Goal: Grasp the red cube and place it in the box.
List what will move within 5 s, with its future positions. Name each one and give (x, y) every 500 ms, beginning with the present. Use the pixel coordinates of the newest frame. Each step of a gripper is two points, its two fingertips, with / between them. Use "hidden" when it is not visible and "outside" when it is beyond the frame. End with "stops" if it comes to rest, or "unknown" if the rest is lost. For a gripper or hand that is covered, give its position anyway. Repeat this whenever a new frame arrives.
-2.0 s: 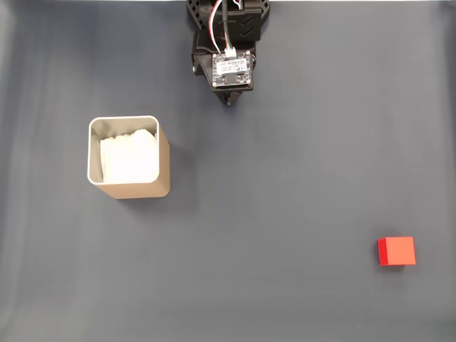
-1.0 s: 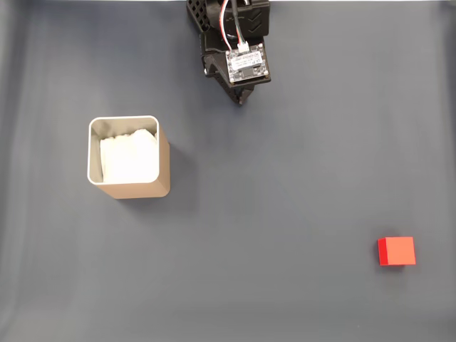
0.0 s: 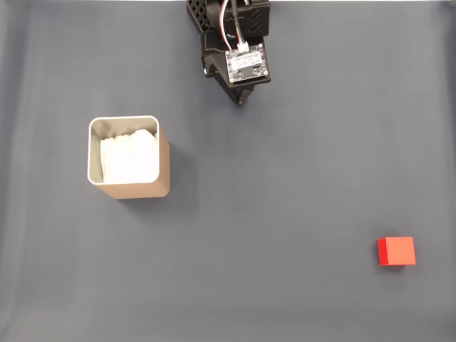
red cube: (397, 251) (397, 251) (397, 251) (397, 251) (397, 251) (397, 251) (397, 251) (400, 251) (405, 251) (404, 247) (391, 229)
black gripper: (240, 105)/(243, 104) (239, 104)/(242, 104) (237, 128)/(242, 128) (275, 147)/(281, 147) (313, 167)/(320, 165) (351, 186)/(359, 184) (371, 225)/(391, 219) (385, 250)/(411, 240) (394, 265)/(422, 250) (392, 264)/(420, 247) (382, 239)/(404, 223)

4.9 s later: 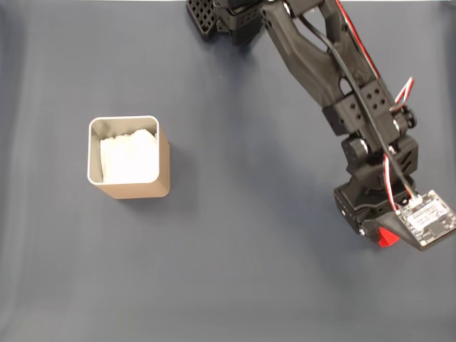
black gripper: (381, 242)/(403, 227) (385, 225)/(409, 207) (370, 224)/(407, 204) (357, 226)/(406, 204) (356, 237)/(406, 214) (362, 241)/(410, 217) (367, 241)/(412, 217) (373, 239)/(408, 218) (378, 238)/(406, 219) (371, 240)/(406, 220) (369, 241)/(402, 222)

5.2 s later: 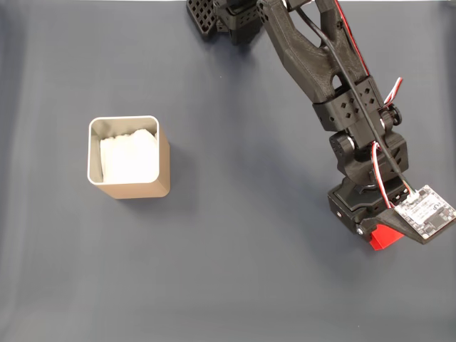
red cube: (385, 232) (385, 229) (388, 210) (355, 200) (305, 189) (253, 172) (212, 161) (174, 152) (136, 143) (118, 143) (120, 149)
black gripper: (370, 241)/(400, 224) (369, 238)/(399, 221) (371, 221)/(403, 202) (337, 210)/(372, 193) (286, 196)/(325, 187) (234, 176)/(274, 176) (193, 162)/(234, 169) (155, 149)/(195, 163) (117, 137)/(157, 157) (103, 132)/(138, 159) (101, 132)/(137, 162)

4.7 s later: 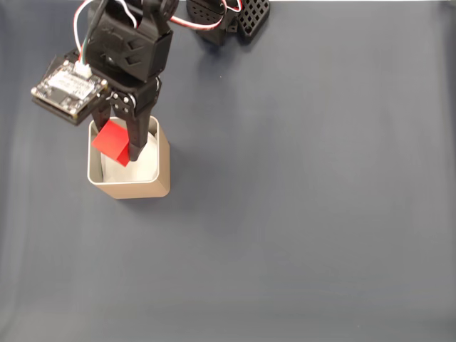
red cube: (113, 143) (124, 153) (134, 163) (125, 161) stops
black gripper: (100, 131)/(133, 160) (103, 133)/(139, 163) (105, 135)/(145, 165) (105, 137)/(155, 169) (103, 137)/(156, 170) (97, 138)/(108, 147) (163, 142)/(171, 146) (218, 142)/(224, 143) (227, 129)/(232, 129) (225, 118)/(228, 118) (223, 107)/(227, 107)

